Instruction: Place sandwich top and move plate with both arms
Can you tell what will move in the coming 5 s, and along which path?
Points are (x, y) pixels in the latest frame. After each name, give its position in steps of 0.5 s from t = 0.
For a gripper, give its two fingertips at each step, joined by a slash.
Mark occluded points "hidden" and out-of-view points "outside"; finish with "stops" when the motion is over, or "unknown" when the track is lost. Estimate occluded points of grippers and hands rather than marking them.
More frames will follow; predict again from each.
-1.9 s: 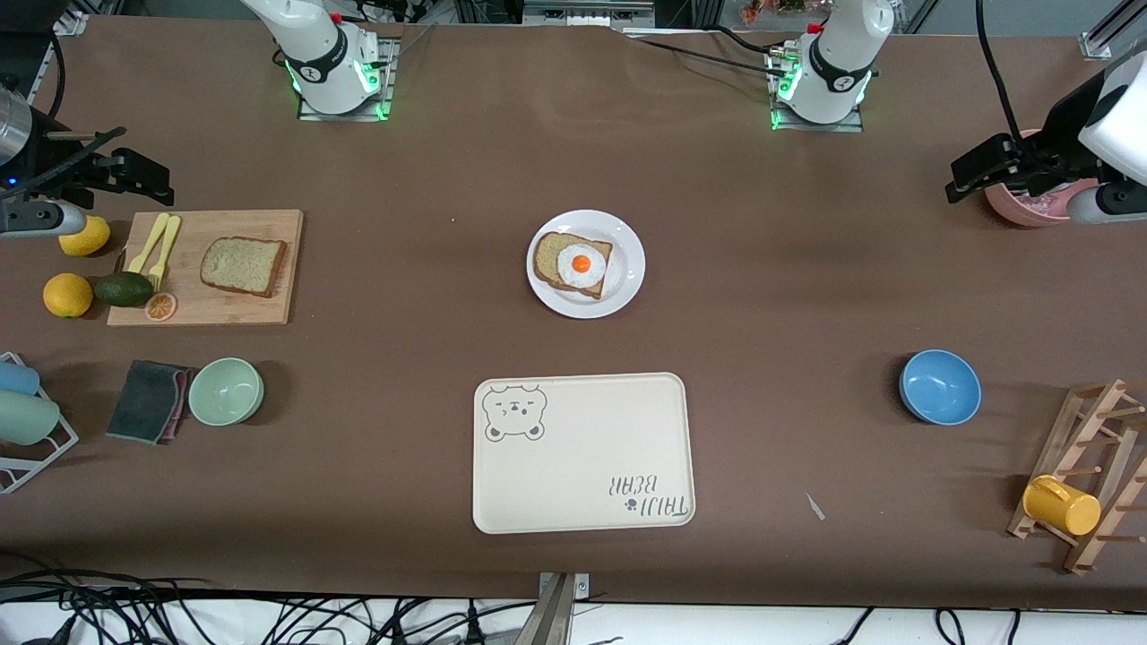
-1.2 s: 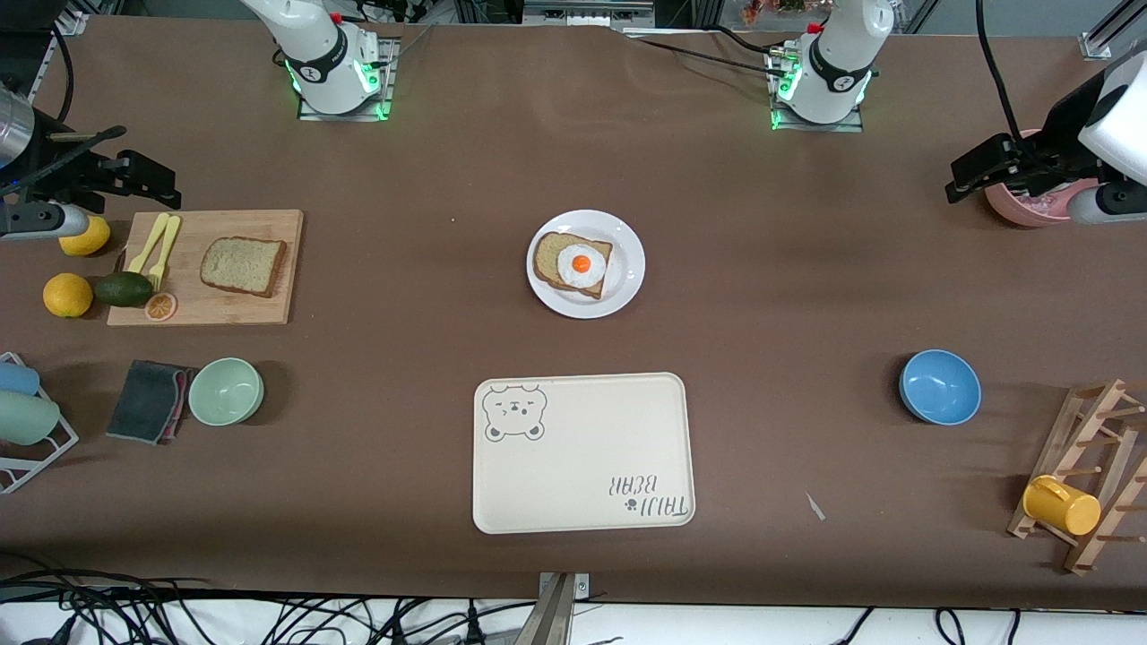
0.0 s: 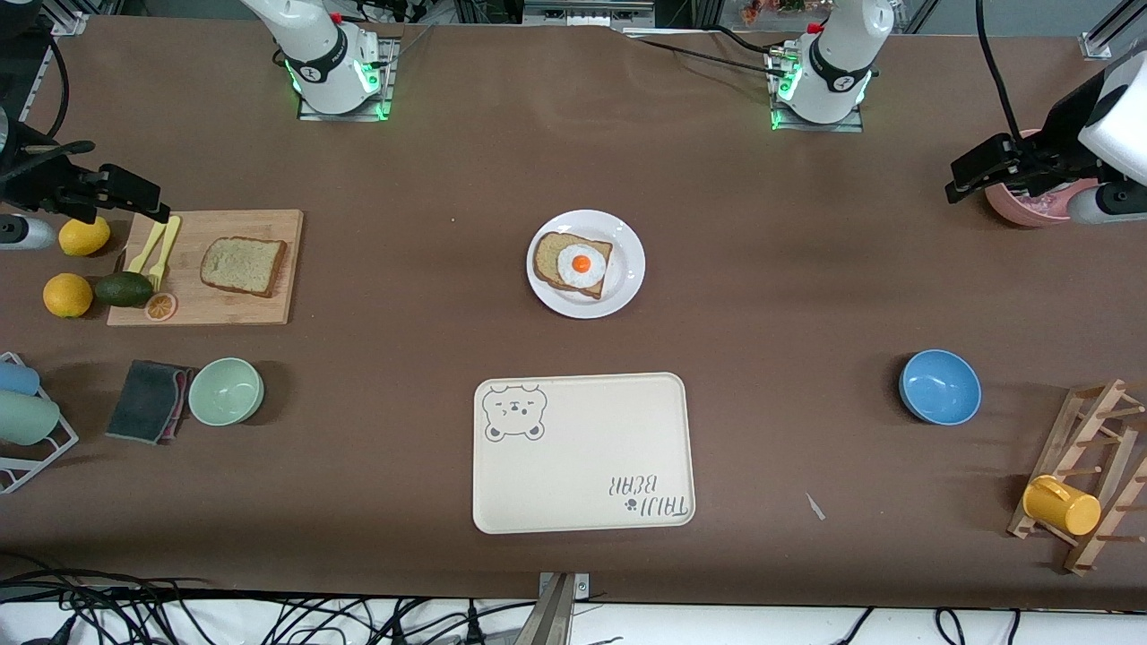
robot's right gripper: (98, 217)/(164, 216) (90, 217)/(158, 216) (104, 236)/(171, 237) (168, 268)/(227, 269) (202, 268)/(256, 267) (225, 264)/(276, 264) (251, 274)/(295, 274) (248, 274)/(289, 279) stops

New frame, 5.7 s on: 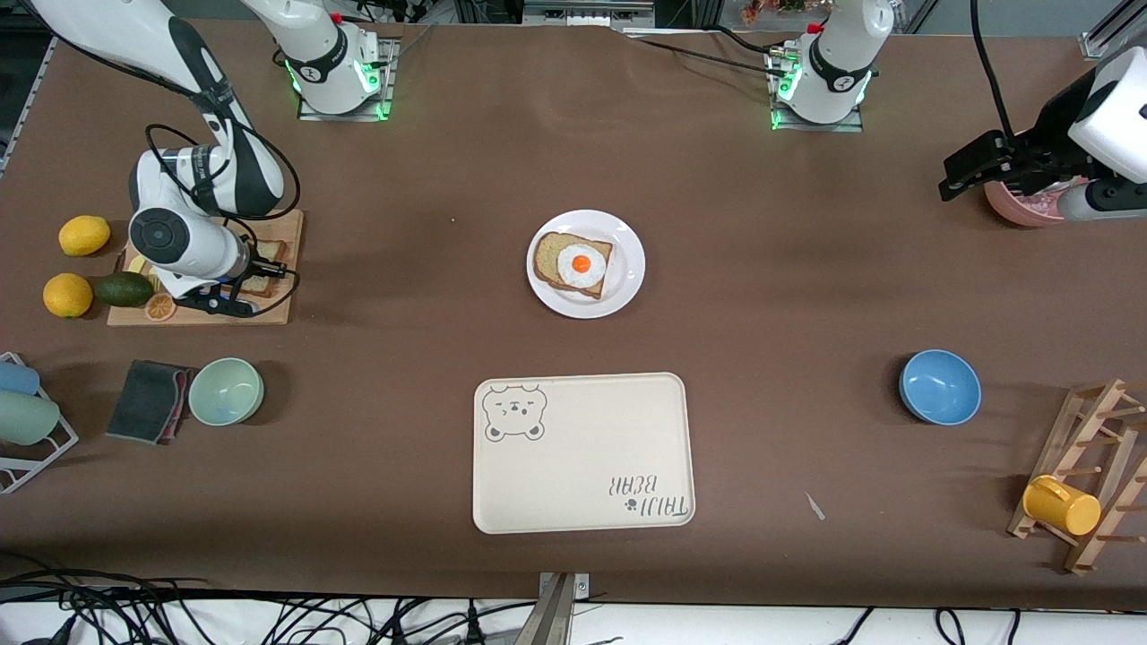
plain bread slice: (242, 265) (242, 265) (242, 265) (240, 263) (236, 257) (279, 244) (407, 227) (547, 218) (565, 241) (566, 252) (586, 260)
robot's right gripper: (252, 267)/(274, 272) (253, 266)/(275, 271) (254, 267)/(274, 271) (258, 266)/(264, 267) (241, 250)/(245, 250) (295, 245)/(298, 245) (439, 214)/(442, 214) (578, 188)/(581, 189) (587, 244)/(590, 245) (592, 236)/(595, 237) (578, 233)/(610, 241)

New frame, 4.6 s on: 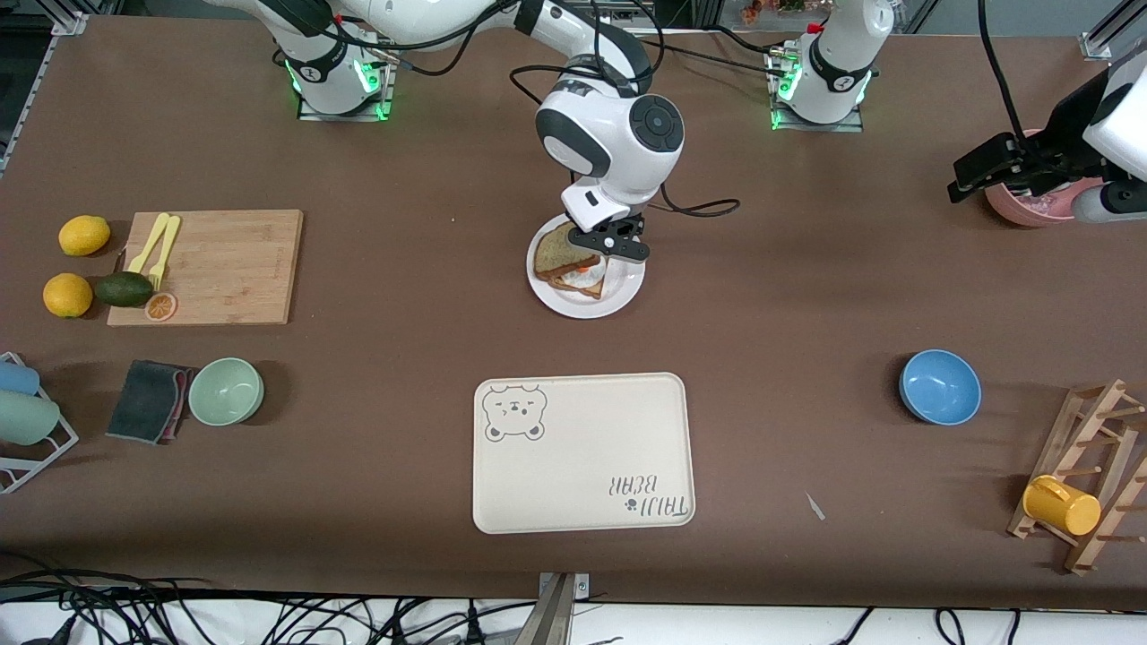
plain bread slice: (566, 253) (588, 261) stops
robot's left gripper: (953, 194)/(1027, 189) (953, 194)/(1027, 189) (952, 194)/(1026, 189) (950, 193)/(1025, 189) (966, 206)/(1039, 198) (990, 227)/(1059, 214) (944, 256)/(1007, 245) (871, 294)/(919, 284) (826, 313)/(867, 304) (749, 306)/(782, 307) (708, 286)/(736, 294)
robot's right gripper: (592, 236)/(595, 237) (576, 232)/(612, 242) (553, 249)/(604, 269) (470, 282)/(525, 307) (344, 267)/(405, 288) (197, 249)/(263, 264) (119, 237)/(182, 245) (98, 219)/(162, 228) (82, 219)/(156, 226) (93, 227)/(167, 231) (114, 240)/(185, 244)

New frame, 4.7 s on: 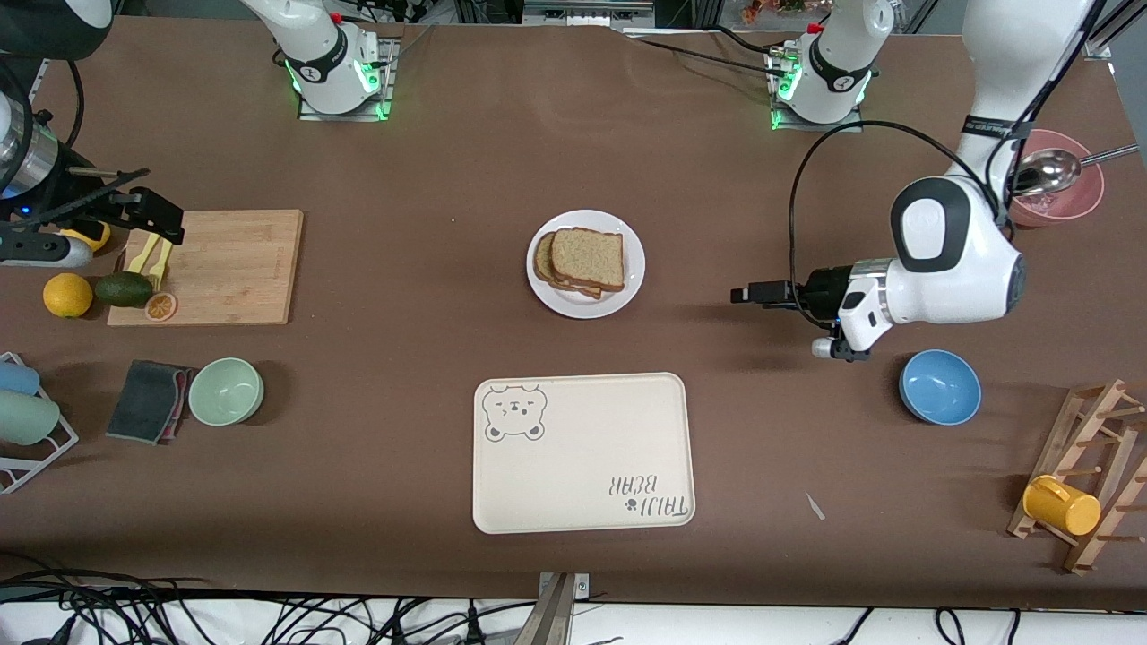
plain bread slice: (588, 258) (588, 258) (588, 258) (588, 258) (588, 258) (588, 258) (588, 258) (588, 258) (589, 267) (588, 284) (591, 317)
white plate: (586, 263) (586, 263) (586, 263) (586, 263) (586, 263) (586, 263) (586, 263) (585, 263) (583, 265) (581, 281) (582, 316)
bread slice with fried egg: (573, 265) (573, 265) (573, 265) (573, 265) (573, 265) (573, 265) (573, 265) (573, 265) (571, 267) (568, 283) (568, 319)
robot's left gripper: (732, 296)/(761, 302) (684, 288)/(712, 294) (658, 272)/(682, 283) (638, 265)/(660, 276) (630, 272)/(649, 282) (624, 270)/(641, 279) (624, 272)/(637, 279) (627, 274)/(632, 277) (628, 275)/(629, 276) (628, 286)/(629, 287) (632, 318)/(633, 319)
robot's right gripper: (104, 233)/(177, 237) (116, 244)/(186, 248) (104, 236)/(176, 240) (107, 234)/(177, 242) (110, 241)/(180, 249) (116, 242)/(186, 248) (118, 243)/(189, 249) (123, 246)/(192, 253) (124, 252)/(194, 258) (136, 252)/(206, 258) (136, 252)/(206, 258)

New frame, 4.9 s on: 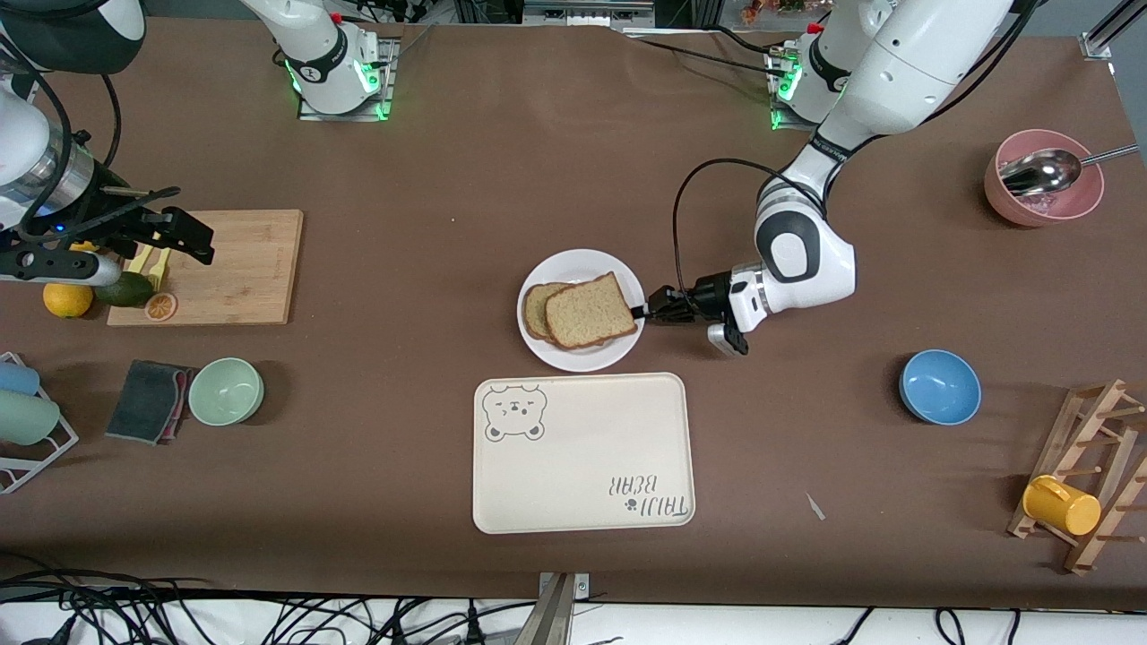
plain bread slice: (590, 312) (603, 353) (597, 403) (597, 428) (596, 448) stops
white plate: (581, 310) (592, 353) (586, 401) (586, 427) (586, 445) stops
bread slice with fried egg: (566, 314) (576, 357) (572, 406) (571, 433) (569, 452) stops
robot's left gripper: (631, 314)/(631, 315) (645, 352)/(646, 353) (638, 397)/(640, 398) (634, 419)/(635, 419) (634, 436)/(636, 436) (635, 441)/(654, 441) (637, 430)/(662, 430) (657, 391)/(681, 395) (712, 344)/(738, 351) (798, 308)/(834, 312) (900, 298)/(956, 301)

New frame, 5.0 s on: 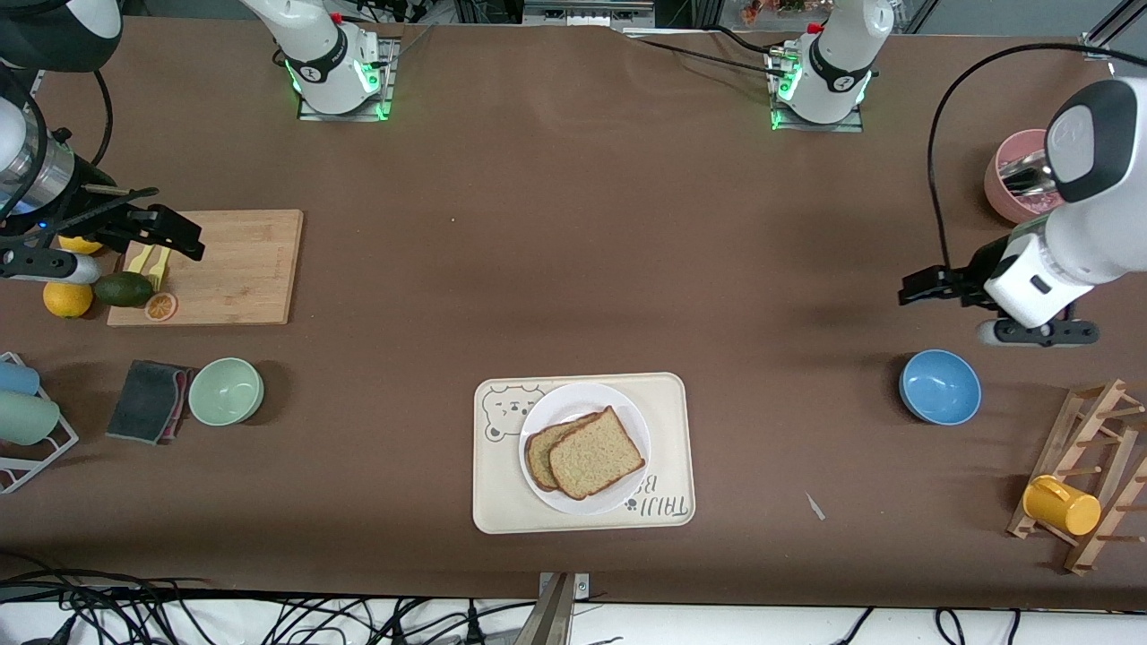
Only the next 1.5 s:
robot's left gripper: (902, 298)/(960, 300) (971, 274)/(1038, 273) (989, 253)/(1059, 250) (995, 248)/(1067, 244)

